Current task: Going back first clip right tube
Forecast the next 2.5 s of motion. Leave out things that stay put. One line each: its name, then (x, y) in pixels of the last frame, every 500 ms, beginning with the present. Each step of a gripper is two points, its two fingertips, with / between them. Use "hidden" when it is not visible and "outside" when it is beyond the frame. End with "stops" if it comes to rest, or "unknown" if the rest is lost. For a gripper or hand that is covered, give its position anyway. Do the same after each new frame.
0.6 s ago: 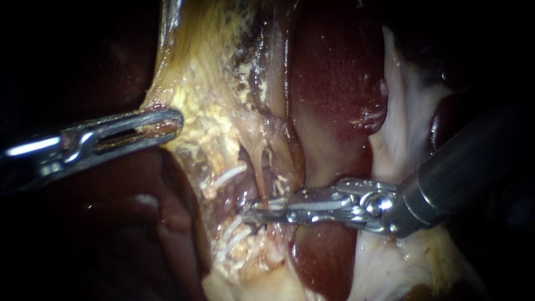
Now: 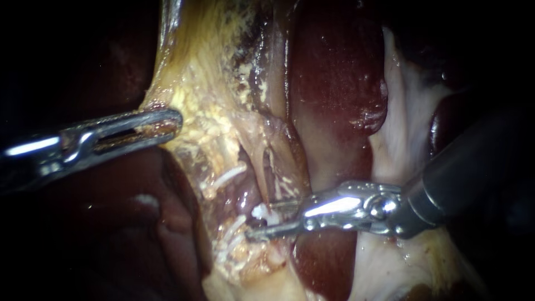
yellowish gallbladder with tubes: (216, 94) (216, 94) (216, 94) (218, 94) (228, 95) (241, 95)
left gripper: (181, 116)/(179, 130) (181, 116)/(178, 130) (180, 117)/(178, 131) (185, 118)/(182, 132) (203, 119)/(200, 133) (228, 117)/(226, 130)
right gripper: (257, 207)/(247, 236) (280, 191)/(273, 237) (302, 170)/(303, 222) (318, 155)/(318, 210) (321, 147)/(321, 204) (323, 145)/(322, 202)

